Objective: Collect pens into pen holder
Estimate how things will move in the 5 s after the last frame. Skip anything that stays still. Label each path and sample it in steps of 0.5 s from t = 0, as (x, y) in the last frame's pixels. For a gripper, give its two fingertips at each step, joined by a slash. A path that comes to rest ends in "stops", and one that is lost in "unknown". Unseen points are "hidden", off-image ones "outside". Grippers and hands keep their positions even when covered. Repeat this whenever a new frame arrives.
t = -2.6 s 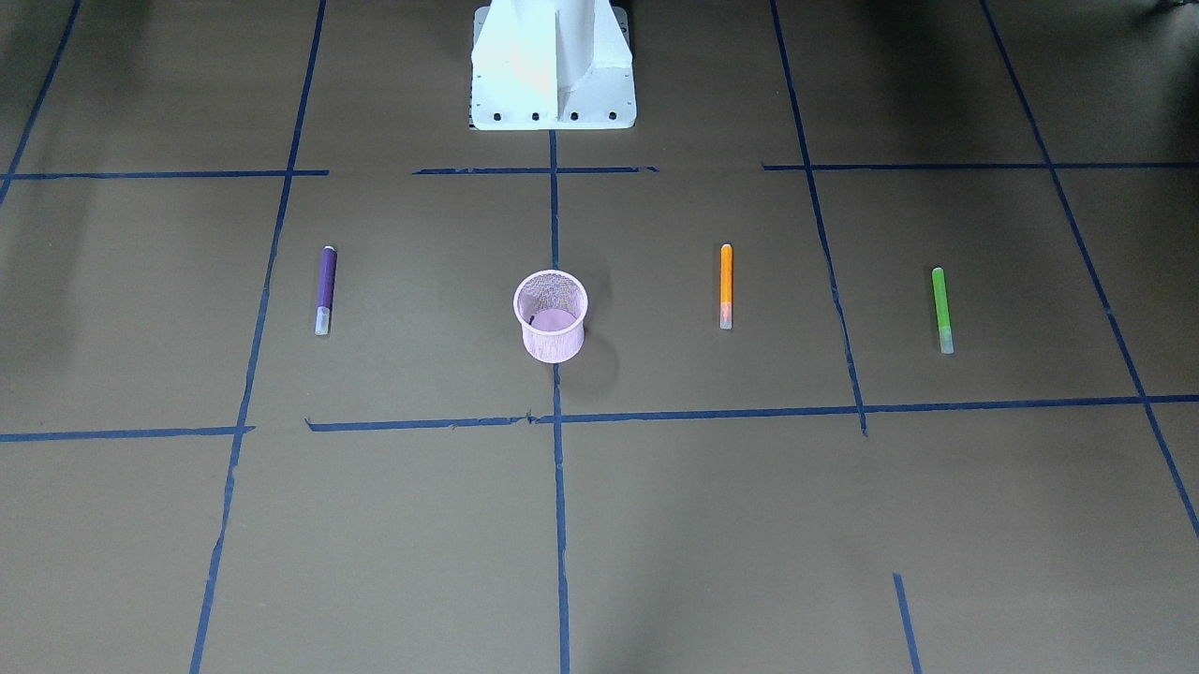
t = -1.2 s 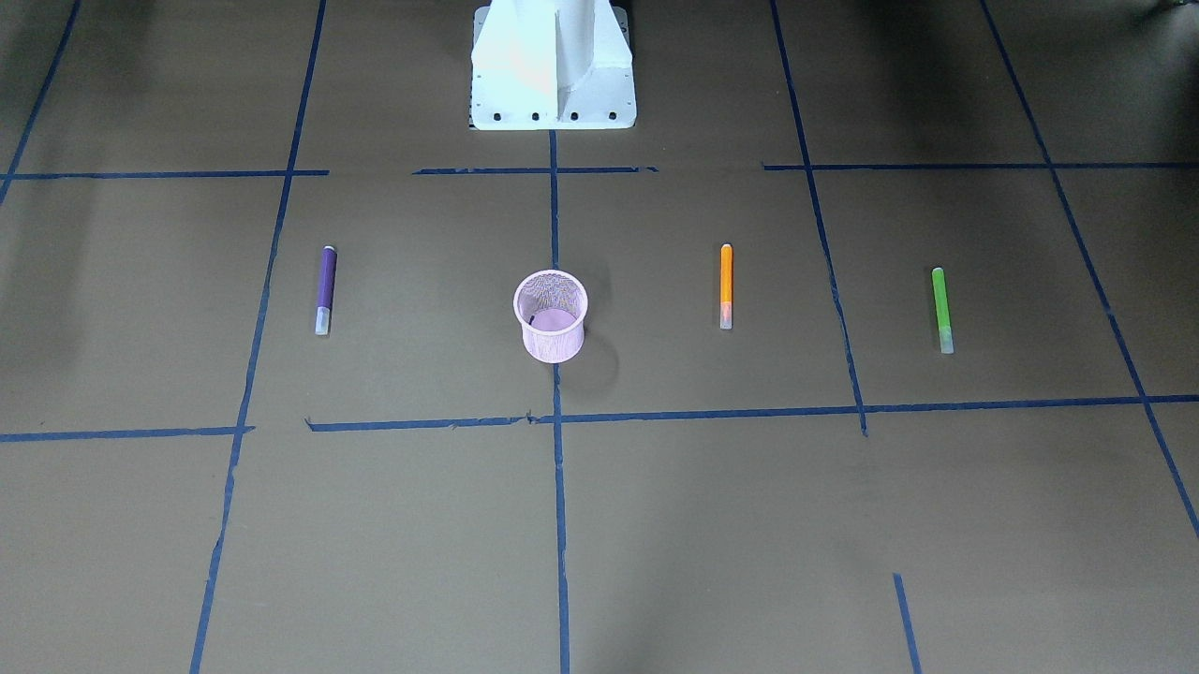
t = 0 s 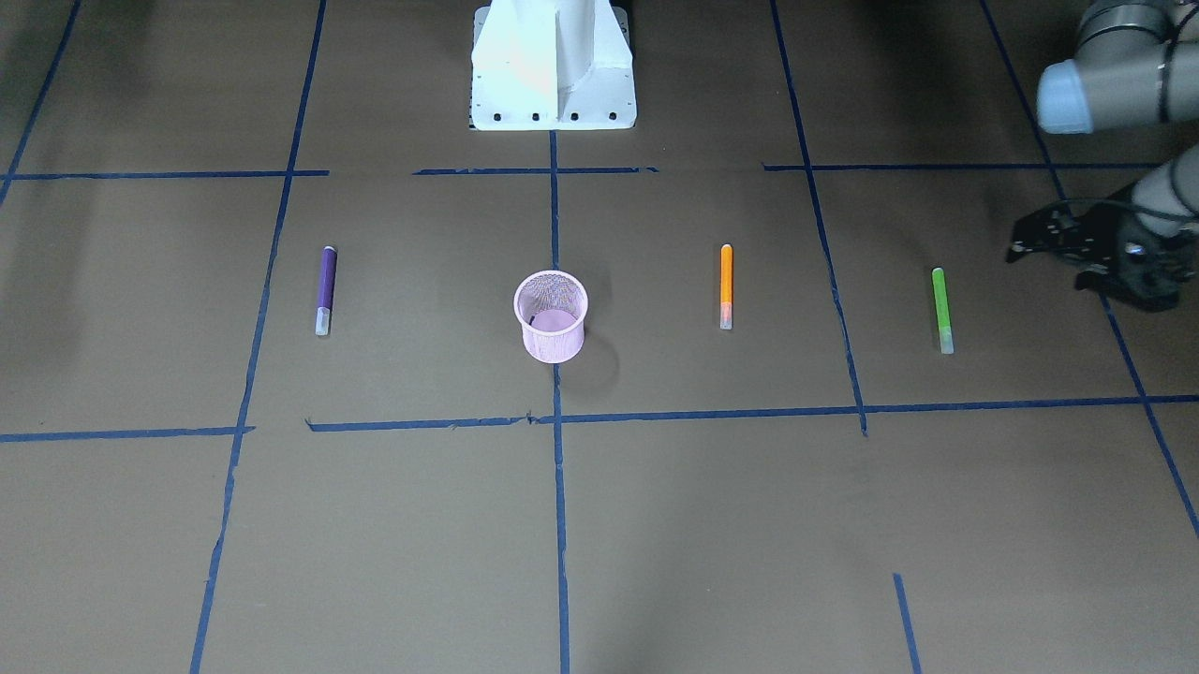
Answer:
green highlighter pen: (942, 311) (942, 311) (942, 311) (942, 311) (942, 311) (942, 311) (940, 311) (921, 317) (878, 308) (779, 282) (641, 268)
robot's left gripper: (1085, 282)/(1020, 258) (1010, 309)/(949, 287) (998, 325)/(938, 308) (973, 319)/(919, 306) (971, 320)/(920, 307) (966, 321)/(923, 310) (957, 321)/(940, 317) (940, 328)/(929, 324) (875, 321)/(863, 315) (730, 255)/(718, 245) (586, 246)/(575, 238)

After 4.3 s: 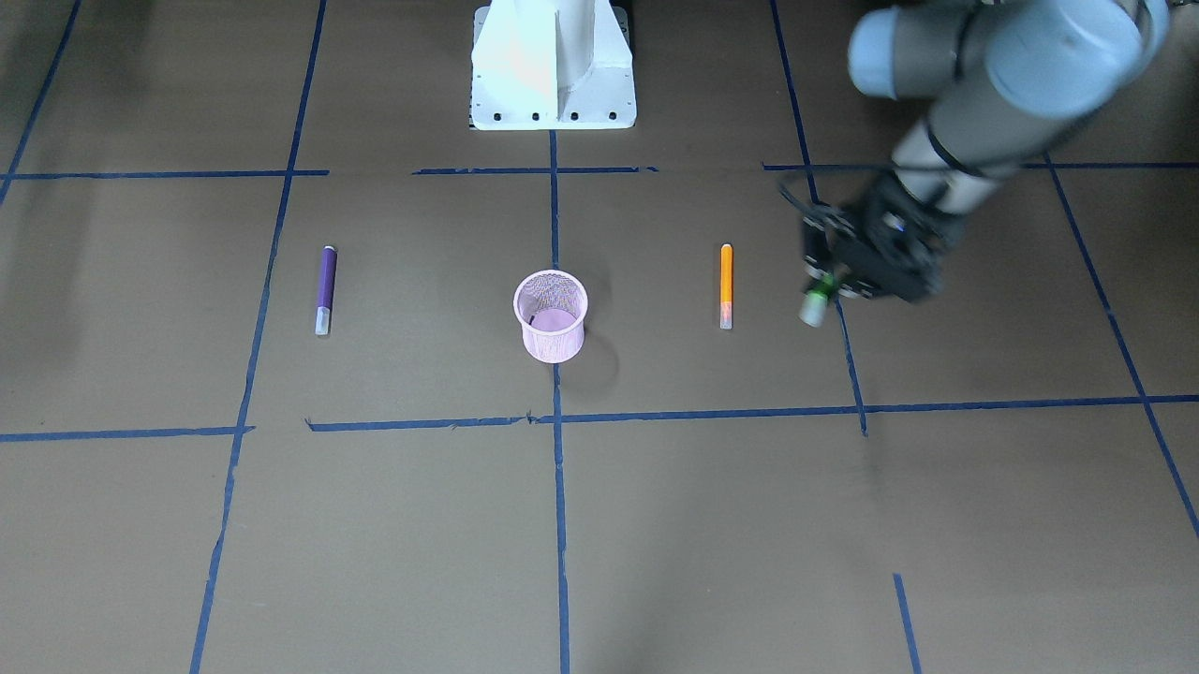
green highlighter pen: (826, 286) (688, 273) (550, 259) (543, 276) (547, 291) (549, 302) (552, 314) stops
robot's left gripper: (789, 281)/(776, 273) (628, 245)/(616, 235) (544, 261)/(533, 254) (546, 286)/(534, 281) (559, 295)/(525, 279) (580, 295)/(518, 268) (615, 328)/(545, 299) (641, 344)/(567, 314) stops

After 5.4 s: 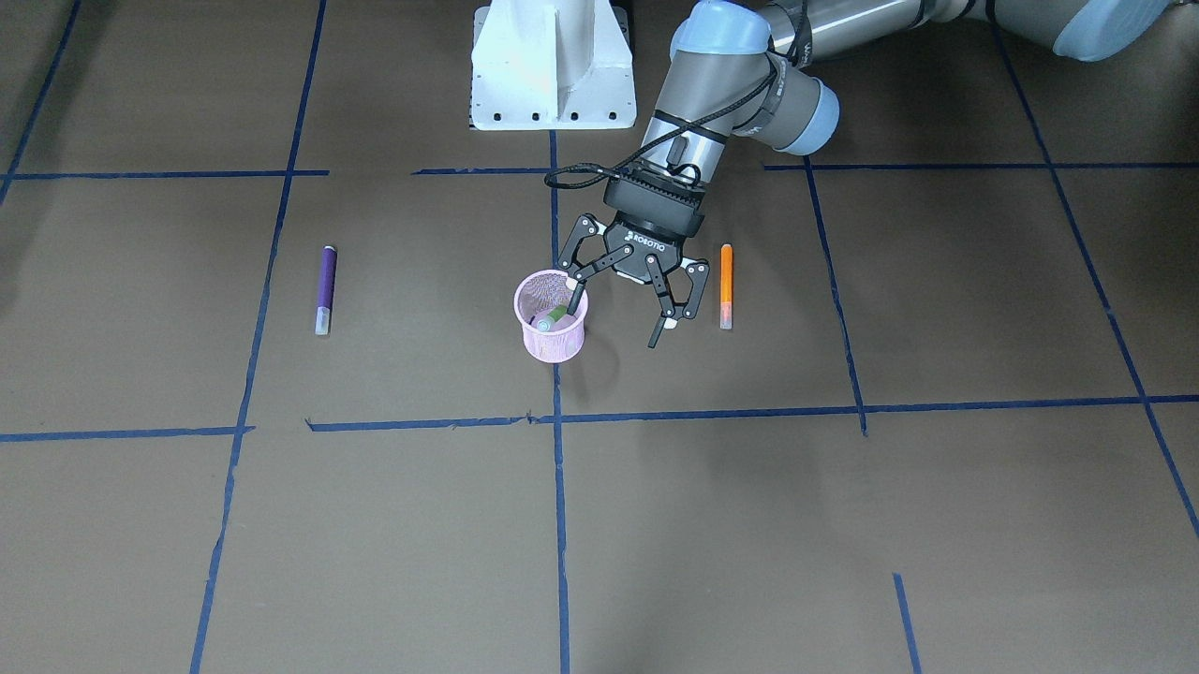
yellow highlighter pen: hidden hidden hidden hidden hidden (103, 305) (232, 299) (352, 290) (471, 281) (549, 281) (550, 297)
robot's left gripper: (646, 346)/(573, 316) (646, 346)/(573, 316) (645, 345)/(572, 315) (644, 343)/(571, 312) (664, 351)/(590, 322) (715, 365)/(643, 339) (728, 368)/(655, 343) stops
robot's right gripper: outside outside outside outside outside (180, 308)/(164, 313) (415, 276)/(400, 280) (533, 252)/(518, 256) (559, 266)/(545, 269) (561, 288)/(546, 291) (561, 281)/(545, 283)

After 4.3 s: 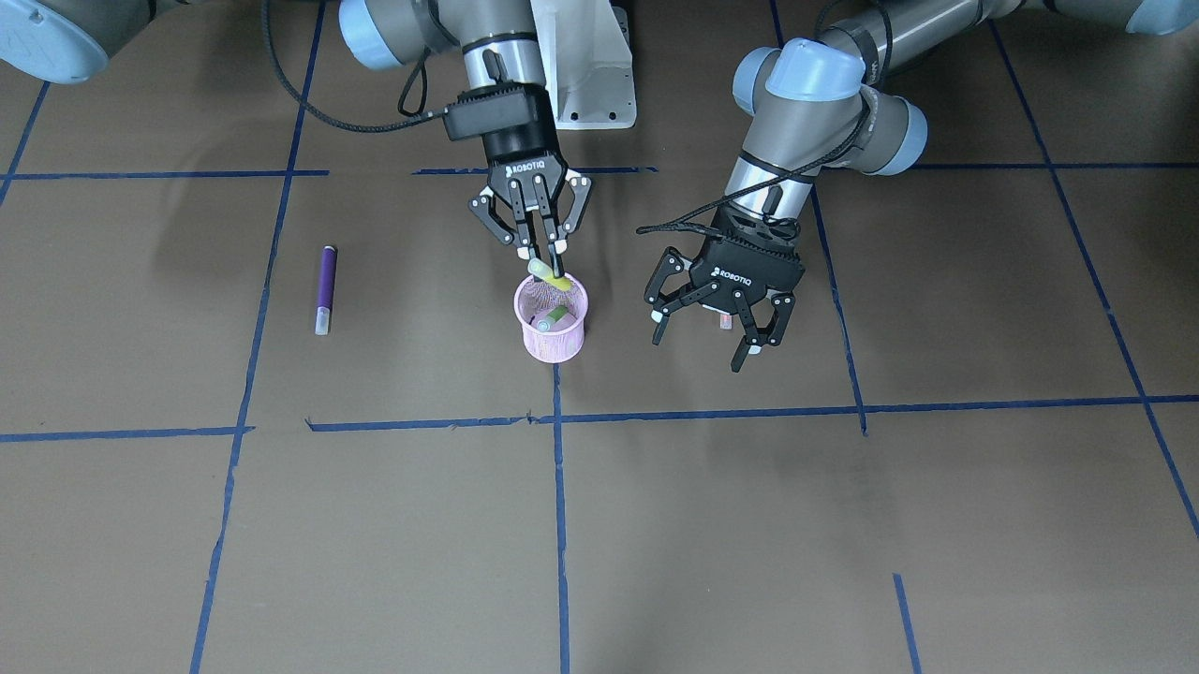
yellow highlighter pen: (549, 275) (550, 291) (550, 308) (551, 320) stops
robot's left gripper: (729, 369)/(657, 344) (729, 368)/(656, 343) (728, 368)/(656, 343) (740, 369)/(668, 345) (786, 351)/(715, 335) (792, 302)/(725, 296) (775, 297)/(714, 281) (769, 297)/(710, 281) (757, 298)/(702, 288) (743, 293)/(702, 286) (730, 291)/(713, 288)
robot's right gripper: (560, 289)/(546, 292) (561, 282)/(547, 285) (574, 272)/(531, 280) (540, 266)/(481, 277) (456, 315)/(400, 318) (396, 342)/(327, 345) (353, 347)/(274, 352) (327, 335)/(248, 343) (320, 328)/(241, 339) stops

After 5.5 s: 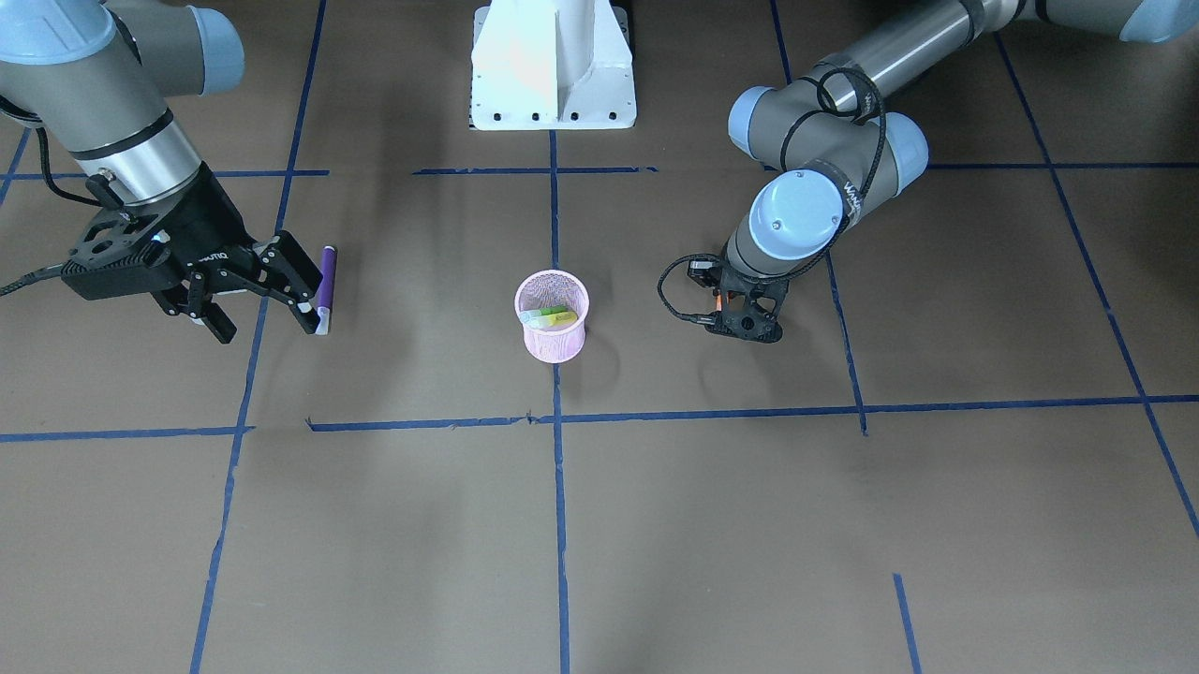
orange highlighter pen: (723, 288) (685, 278) (625, 280) (550, 291) (548, 300) (555, 310) (562, 318) stops
robot's left gripper: (725, 292)/(715, 290) (678, 280)/(666, 276) (604, 274)/(591, 270) (553, 291)/(539, 288) (543, 299)/(530, 296) (557, 303)/(543, 300) (580, 302)/(523, 289) (592, 300)/(519, 283) (642, 317)/(569, 304) (698, 319)/(627, 308) (705, 317)/(635, 307)
robot's right gripper: (313, 330)/(234, 340) (308, 331)/(230, 340) (305, 331)/(227, 340) (303, 333)/(226, 340) (301, 333)/(223, 340) (301, 333)/(224, 340) (300, 333)/(223, 340) (300, 336)/(225, 340) (335, 317)/(268, 317) (357, 297)/(297, 296) (356, 286)/(308, 285)

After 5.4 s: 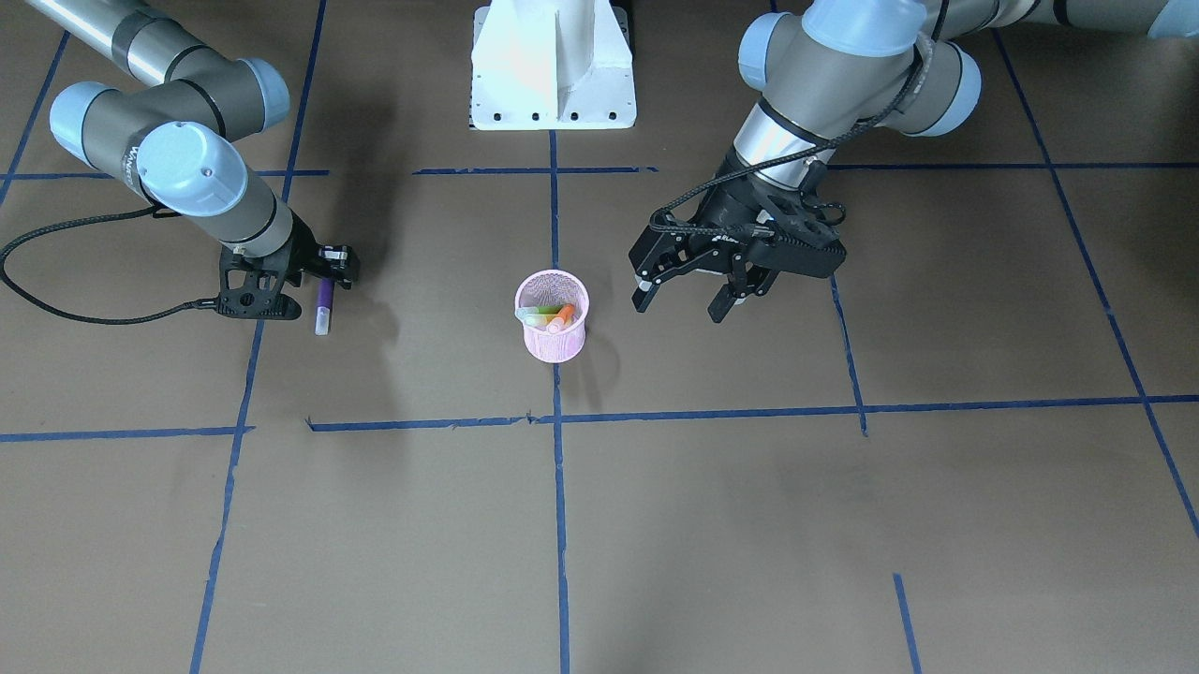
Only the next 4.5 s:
purple highlighter pen: (326, 290) (326, 290) (326, 290) (328, 290) (336, 289) (352, 287) (417, 277) (481, 268) (527, 260) (542, 255)
robot's left gripper: (711, 319)/(641, 309) (713, 320)/(643, 311) (715, 322)/(645, 312) (718, 323)/(648, 314) (719, 324)/(649, 315) (720, 325)/(650, 316) (724, 327)/(652, 318) (729, 327)/(658, 318) stops
robot's right gripper: (344, 286)/(297, 285) (350, 294)/(306, 294) (347, 296)/(307, 297) (345, 299)/(306, 299) (333, 300)/(321, 300) (364, 295)/(352, 296) (438, 277)/(424, 280) (512, 268)/(498, 274) (553, 260)/(539, 266) (557, 257)/(543, 261)

